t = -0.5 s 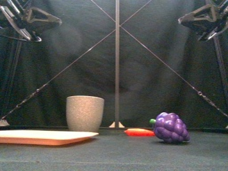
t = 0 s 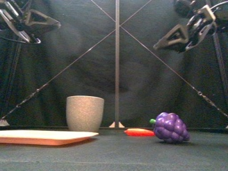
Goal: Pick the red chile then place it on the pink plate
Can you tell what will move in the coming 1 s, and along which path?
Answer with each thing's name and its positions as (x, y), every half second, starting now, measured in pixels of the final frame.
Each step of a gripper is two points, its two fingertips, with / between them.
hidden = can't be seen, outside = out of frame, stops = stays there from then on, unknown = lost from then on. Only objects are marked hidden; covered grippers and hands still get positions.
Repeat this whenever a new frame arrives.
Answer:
robot's right gripper: (165, 37)/(165, 37) (145, 82)/(143, 86) (142, 100)/(141, 101)

